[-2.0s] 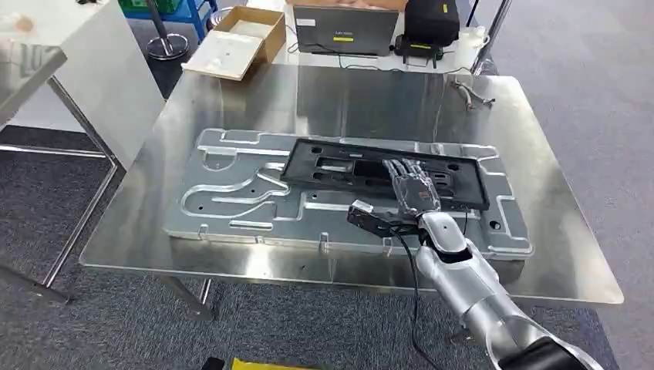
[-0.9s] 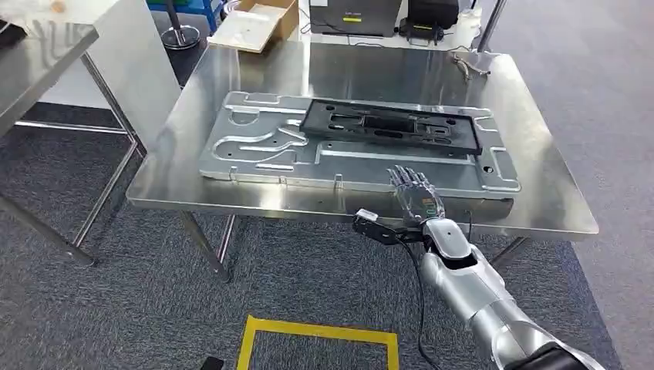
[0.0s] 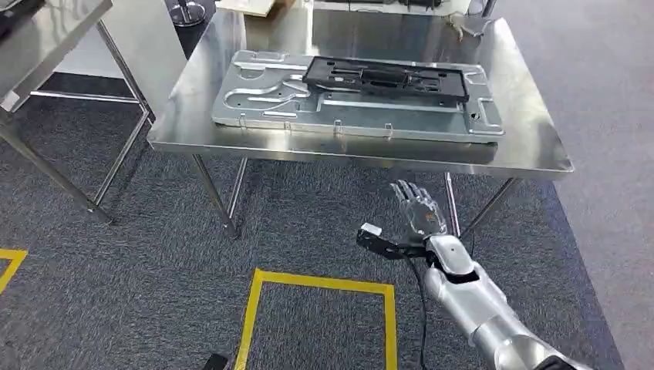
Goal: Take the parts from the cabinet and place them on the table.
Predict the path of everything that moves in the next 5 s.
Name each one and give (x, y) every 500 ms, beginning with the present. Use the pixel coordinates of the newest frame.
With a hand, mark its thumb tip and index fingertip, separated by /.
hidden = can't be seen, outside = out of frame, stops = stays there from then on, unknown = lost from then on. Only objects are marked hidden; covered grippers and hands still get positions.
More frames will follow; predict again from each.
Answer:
right robot hand: (408, 216)/(391, 184) (407, 282)/(407, 239) (457, 343)/(487, 313) outside outside outside outside outside outside outside outside

